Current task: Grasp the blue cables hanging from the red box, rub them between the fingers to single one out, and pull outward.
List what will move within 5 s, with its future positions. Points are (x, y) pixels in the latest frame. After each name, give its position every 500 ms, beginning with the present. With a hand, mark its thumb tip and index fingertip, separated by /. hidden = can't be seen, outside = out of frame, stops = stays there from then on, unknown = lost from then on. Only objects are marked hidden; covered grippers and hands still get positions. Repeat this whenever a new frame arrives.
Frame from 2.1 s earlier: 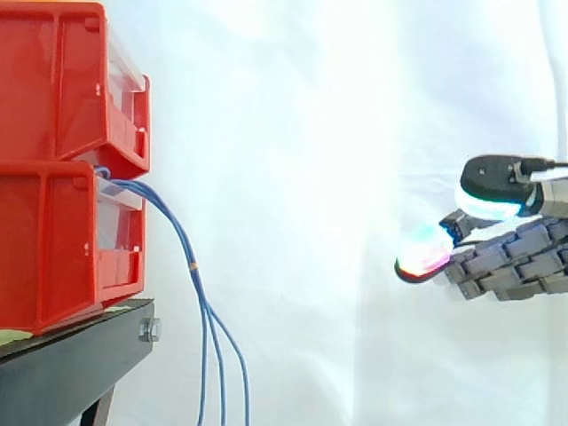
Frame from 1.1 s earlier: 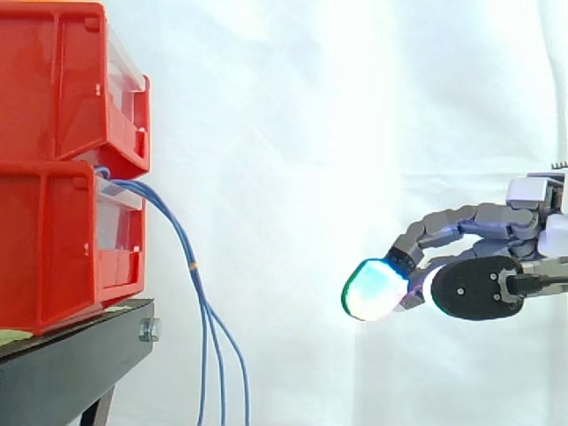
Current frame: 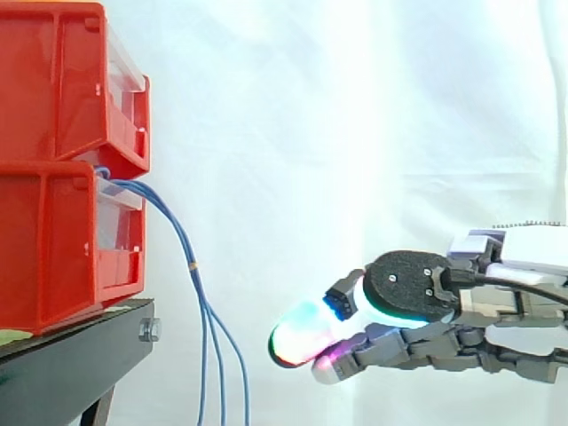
blue cable bundle: (200, 291) (200, 291) (200, 291) (202, 291) (199, 291) (200, 289) (203, 287) (205, 286) (208, 288) (209, 288) (206, 280)
five-fingered robot hand: (365, 296)/(283, 344) (339, 283)/(256, 343) (310, 267)/(215, 349) (309, 210)/(190, 325) (293, 260)/(179, 377) (284, 253)/(167, 379) (277, 233)/(156, 370) (270, 222)/(155, 363) (261, 226)/(169, 359) (252, 227)/(178, 349) (241, 219)/(165, 313)

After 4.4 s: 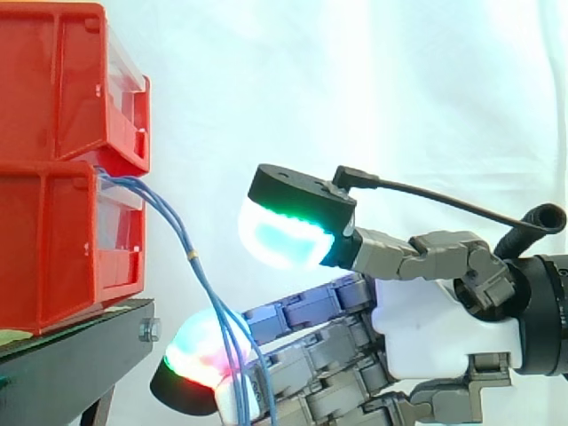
blue cable bundle: (209, 289) (206, 281) (203, 273) (187, 289) (159, 291) (151, 292) (153, 293) (164, 293) (165, 293) (162, 292) (157, 290)
five-fingered robot hand: (254, 229)/(181, 357) (243, 221)/(167, 320) (232, 212)/(154, 284) (259, 289)/(177, 368) (240, 256)/(133, 348) (223, 290)/(109, 381) (224, 263)/(107, 362) (216, 261)/(120, 339) (229, 308)/(141, 383) (225, 319)/(128, 402) (209, 307)/(94, 403)

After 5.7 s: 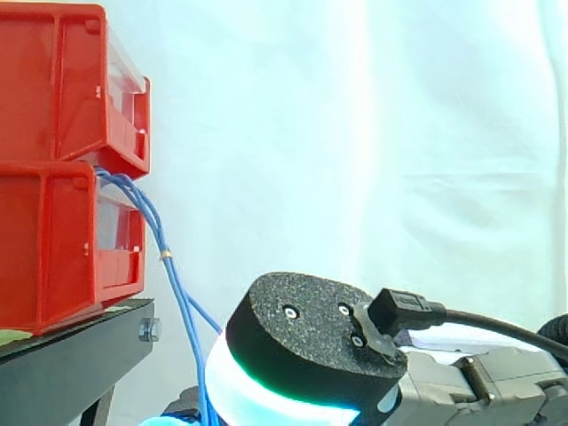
blue cable bundle: (180, 289) (196, 288) (216, 282) (213, 283) (212, 284) (218, 284) (237, 270) (267, 245) (287, 227) (289, 220) (290, 219)
five-fingered robot hand: (224, 376)/(136, 424) (238, 284)/(131, 413) (240, 201)/(133, 335) (248, 249)/(162, 360) (250, 282)/(180, 371) (231, 260)/(163, 332) (229, 250)/(174, 303) (241, 225)/(194, 262) (252, 198)/(208, 235) (254, 156)/(212, 231) (254, 129)/(215, 231)

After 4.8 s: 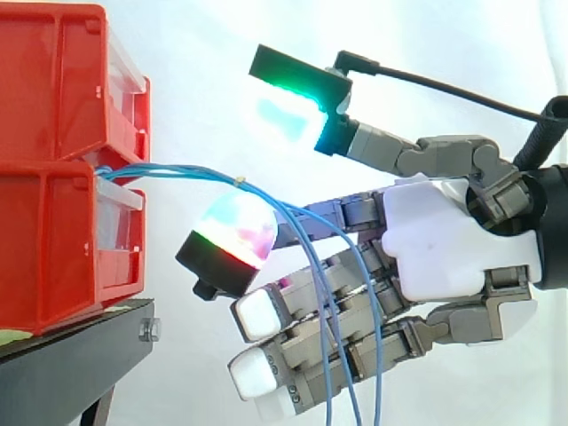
blue cable bundle: (290, 218) (291, 219) (291, 215) (294, 213) (288, 210) (283, 206) (296, 201) (304, 203) (294, 216) (292, 204) (292, 195)
five-fingered robot hand: (257, 108)/(214, 231) (249, 161)/(218, 231) (245, 151)/(219, 224) (246, 159)/(218, 224) (252, 161)/(216, 222) (255, 165)/(217, 217) (258, 144)/(228, 212) (261, 133)/(235, 214) (266, 142)/(232, 228) (264, 137)/(230, 214) (258, 144)/(230, 205)

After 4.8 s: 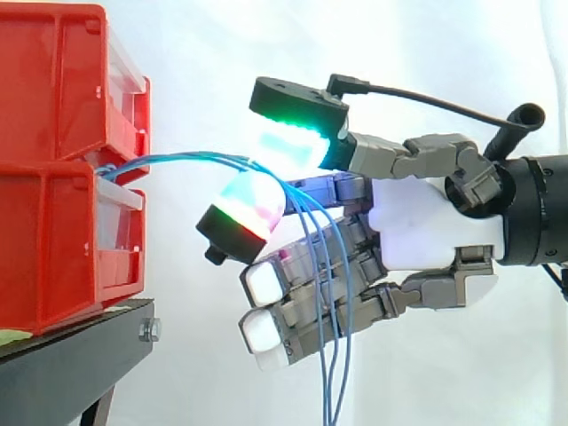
blue cable bundle: (293, 195) (292, 195) (290, 194) (297, 200) (303, 206) (299, 203) (304, 208) (314, 198) (335, 178) (334, 171) (330, 179)
five-fingered robot hand: (259, 141)/(230, 204) (257, 149)/(229, 206) (256, 156)/(229, 209) (264, 167)/(241, 218) (273, 178)/(254, 228) (295, 198)/(254, 223) (284, 170)/(262, 235) (305, 171)/(278, 222) (312, 145)/(302, 193) (307, 103)/(302, 186) (331, 155)/(304, 195)

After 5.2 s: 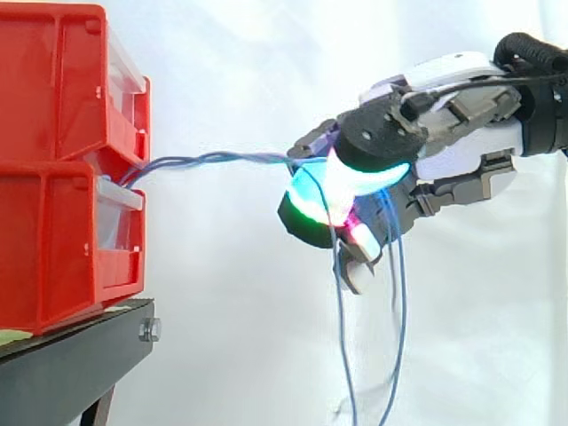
blue cable bundle: (328, 182) (332, 177) (325, 185) (334, 178) (334, 184) (330, 186) (323, 178) (312, 181) (302, 193) (305, 193) (297, 204)
five-fingered robot hand: (341, 176)/(305, 199) (309, 117)/(305, 199) (320, 160)/(305, 202) (320, 151)/(306, 202) (314, 156)/(308, 206) (343, 180)/(307, 207) (316, 141)/(304, 195) (304, 154)/(293, 198) (326, 189)/(287, 201) (319, 174)/(288, 198) (325, 208)/(292, 216)

